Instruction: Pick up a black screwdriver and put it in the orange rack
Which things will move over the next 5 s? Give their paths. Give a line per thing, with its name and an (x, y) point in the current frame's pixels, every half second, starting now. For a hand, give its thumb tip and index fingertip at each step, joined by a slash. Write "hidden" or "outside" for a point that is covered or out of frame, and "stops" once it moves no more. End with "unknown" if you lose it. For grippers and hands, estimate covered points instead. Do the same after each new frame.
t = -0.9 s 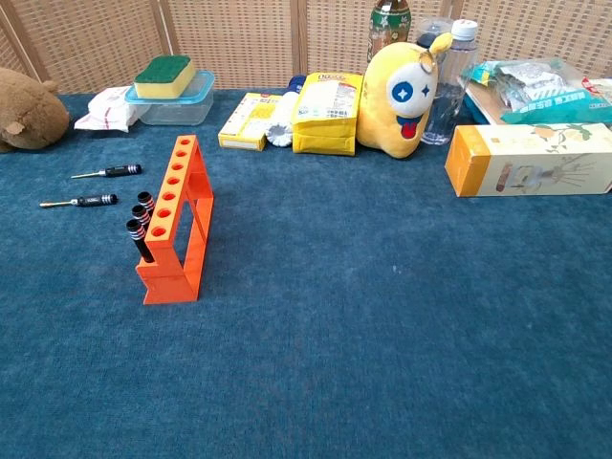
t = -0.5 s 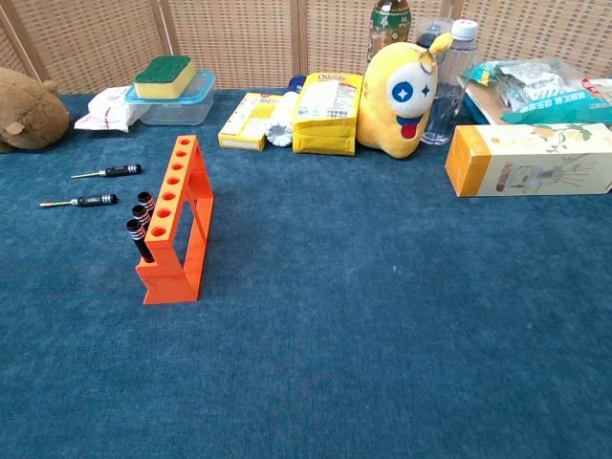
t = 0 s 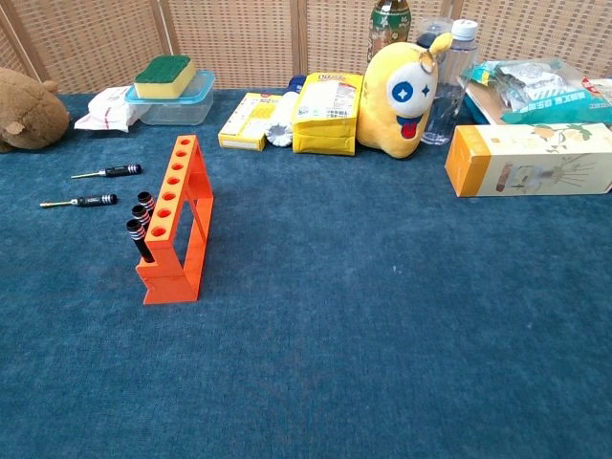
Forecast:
black screwdriver: (79, 202) (79, 202) (79, 202) (79, 202) (79, 202) (78, 205) (77, 205) (77, 205) (81, 198) (80, 187) (66, 178)
five-fingered robot hand: outside (37, 189)/(66, 155) (72, 208)/(97, 179) (84, 210)/(106, 189) (88, 208)/(109, 190) (94, 208)/(111, 196) (95, 208)/(112, 198) (98, 210)/(114, 198) (97, 209)/(113, 200) (87, 200)/(103, 192) (52, 174)/(69, 166)

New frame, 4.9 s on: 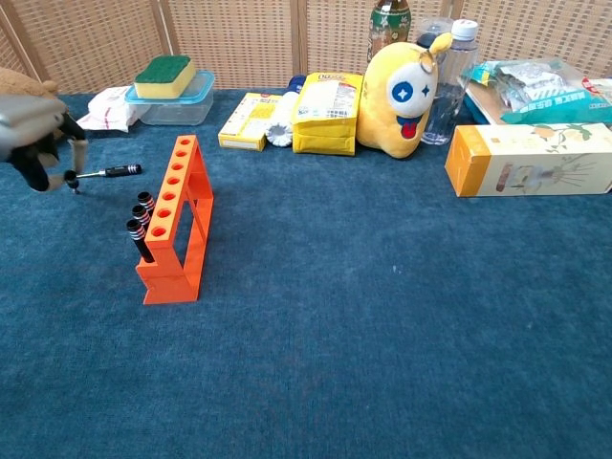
black screwdriver: (73, 182) (41, 164) (68, 161) (97, 165) (116, 170) (125, 177) (130, 183) (140, 191) (159, 208) (162, 214) (162, 214)
five-fingered robot hand: (62, 180)/(78, 172) (13, 150)/(32, 141) (37, 145)/(55, 135) (64, 148)/(80, 136) (83, 153)/(99, 140) (94, 160)/(110, 147) (102, 166)/(117, 153) (111, 170)/(129, 156) (123, 170)/(155, 147) (92, 132)/(118, 105) (42, 80)/(45, 65)

